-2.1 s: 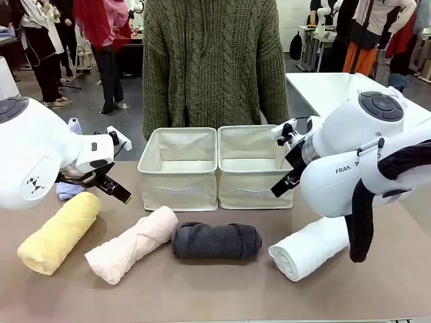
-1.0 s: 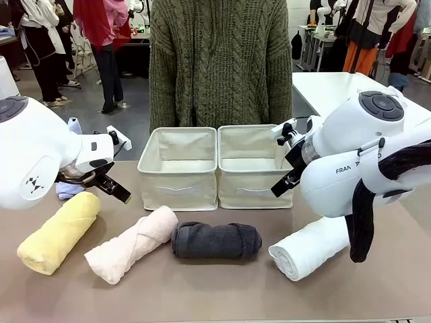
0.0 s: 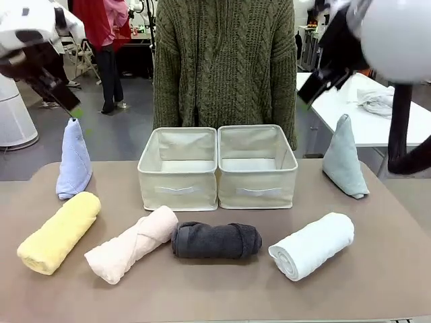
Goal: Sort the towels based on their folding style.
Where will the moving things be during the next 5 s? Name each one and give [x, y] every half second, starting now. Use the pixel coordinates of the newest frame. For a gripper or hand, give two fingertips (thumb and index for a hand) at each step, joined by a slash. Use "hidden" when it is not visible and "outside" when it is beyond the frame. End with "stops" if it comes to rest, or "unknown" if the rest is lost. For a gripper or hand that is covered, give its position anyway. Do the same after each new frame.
hand on the right: outside outside outside outside outside outside outside outside [283, 80]/[296, 94] [239, 137]/[242, 154] [218, 209]/[215, 237]
robot's left gripper: [78, 117]/[50, 97] [75, 109]/[46, 88] [43, 94]/[38, 89] outside outside outside outside outside outside outside outside
robot's right gripper: [334, 89]/[302, 108] [333, 95]/[303, 114] [369, 88]/[342, 92] outside/[430, 50] outside outside stops

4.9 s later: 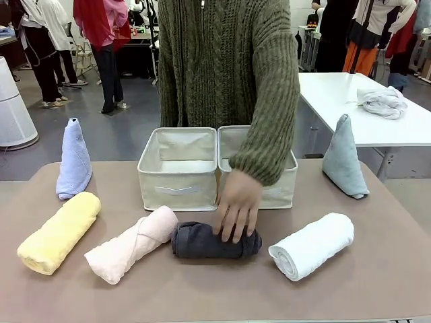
dark gray rolled towel: [217, 240] [217, 240] [221, 216] [226, 186] [251, 103] [253, 123] [251, 136] [250, 150] [249, 155] stops
blue triangle-folded towel: [74, 162] [74, 162] [74, 162] [74, 162] [74, 162] [74, 162] [74, 162] [74, 162] [74, 162] [64, 159] [31, 137]
hand on the left: outside outside outside outside outside [211, 120]/[208, 127] [221, 126]/[216, 129] [223, 127]/[218, 130] [206, 127]/[201, 132] [180, 128]/[175, 135] outside
hand on the right: [218, 205]/[215, 233] [215, 224]/[211, 253] [221, 203]/[218, 231] [229, 172]/[228, 199] [259, 91]/[252, 112] [257, 114]/[252, 133] [253, 128]/[250, 147] [248, 142]/[246, 162] [253, 134]/[251, 149] [271, 122]/[272, 129] [284, 135]/[288, 141]
robot's left gripper: outside outside [63, 101]/[37, 105] [74, 127]/[48, 130] [82, 131]/[57, 127] [86, 136]/[62, 132] [83, 134]/[60, 130] [83, 133]/[65, 130] [78, 134]/[72, 133] [74, 133]/[70, 133] [26, 97]/[22, 96]

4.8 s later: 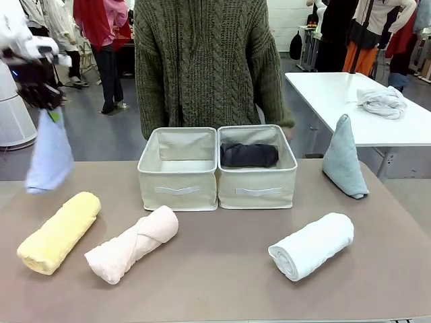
pink rolled towel: [132, 244] [132, 244] [132, 244] [132, 244] [132, 244] [131, 243] [128, 240] [125, 214] [151, 127] [213, 78] [248, 102]
blue triangle-folded towel: [50, 154] [3, 111] [2, 111] hidden hidden hidden hidden hidden hidden [5, 81] [17, 86]
hand on the left: outside outside [149, 108]/[147, 117] [143, 137]/[134, 150] [137, 173]/[116, 191] [134, 201]/[109, 216] [134, 223]/[109, 230] [133, 211]/[108, 213] [154, 118]/[132, 128] [204, 64]/[204, 83] [232, 100]/[253, 106]
hand on the right: [284, 135]/[288, 141] outside outside outside outside outside outside [287, 144]/[291, 150] [284, 131]/[287, 140] [281, 122]/[283, 129] [280, 121]/[283, 128]
robot's left gripper: [53, 119]/[49, 118] outside outside [13, 65]/[13, 63] outside outside outside outside outside outside [42, 53]/[41, 51]

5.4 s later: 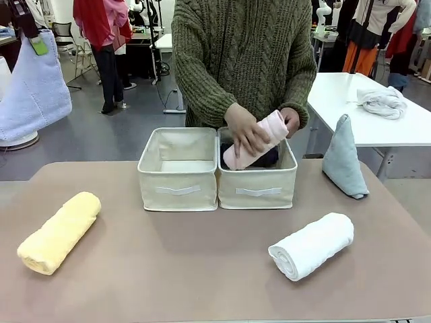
pink rolled towel: [256, 141] [253, 153] [252, 163] stops
blue triangle-folded towel: [32, 93] [92, 86] [139, 86] [118, 91] [91, 95] [88, 99] [107, 105] [138, 115] [170, 126] [184, 139] [186, 153]
hand on the left: [238, 157]/[269, 141] [236, 164]/[267, 159] [235, 170]/[266, 170] [236, 171]/[267, 170] [235, 171]/[266, 170] [237, 127]/[254, 129] outside outside outside outside outside
hand on the right: [281, 121]/[284, 130] [279, 124]/[283, 131] [277, 125]/[282, 132] [277, 125]/[282, 132] [281, 128]/[285, 137] [286, 140]/[290, 146] outside outside outside outside [288, 106]/[286, 113]
robot's left gripper: [44, 54]/[43, 52] [89, 51]/[90, 49] [156, 55]/[158, 52] [124, 55]/[126, 53] [100, 63]/[103, 60] [100, 67]/[102, 64] [100, 67]/[102, 64] [150, 74]/[153, 71] [188, 99]/[191, 96] [197, 119]/[200, 116] [196, 133]/[199, 130]

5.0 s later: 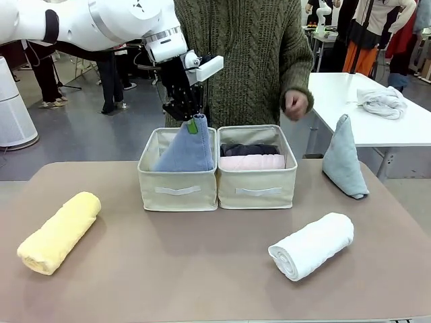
white rolled towel: [312, 246] [312, 246] [312, 246] [312, 246] [312, 246] [312, 241] [313, 237] [314, 213] [304, 147] [277, 100] [255, 119]
blue triangle-folded towel: [186, 153] [188, 162] [189, 168] stops
hand on the left: outside outside outside outside outside outside outside outside [197, 122]/[196, 129] [222, 115]/[224, 124] [222, 117]/[222, 127]
hand on the right: [288, 106]/[286, 113] [292, 90]/[305, 100] [296, 89]/[320, 103] [295, 147]/[322, 168] [294, 206]/[325, 233] [300, 210]/[327, 237] [306, 213]/[329, 242] [308, 194]/[332, 224] [302, 128]/[316, 156] [285, 80]/[277, 104] [260, 102]/[250, 125]
robot's left gripper: [196, 133]/[199, 130] [199, 145]/[202, 143] [196, 158]/[199, 156] [193, 161]/[196, 159] [194, 165]/[200, 159] [192, 165]/[202, 154] [190, 163]/[203, 149] [180, 146]/[193, 132] [66, 103]/[86, 85] [36, 134]/[52, 114] [34, 132]/[50, 113]

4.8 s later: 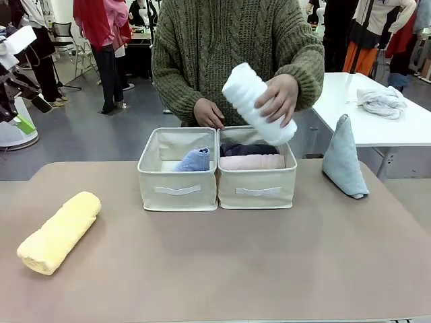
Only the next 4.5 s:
white rolled towel: [259, 104] [254, 137] [257, 159] [254, 175] [254, 180] stops
hand on the right: [268, 84]/[256, 106] [255, 121]/[248, 145] [251, 144]/[249, 168] [243, 161]/[247, 182] [243, 161]/[248, 182] [252, 143]/[255, 157] [260, 126]/[262, 133] [267, 128]/[271, 134] outside outside
robot's left gripper: [34, 133]/[51, 113] [19, 127]/[35, 107] outside outside stops
robot's right gripper: outside outside outside outside outside outside [428, 94]/[399, 92] [430, 90]/[401, 87] [379, 113]/[352, 111] [374, 123]/[346, 123]

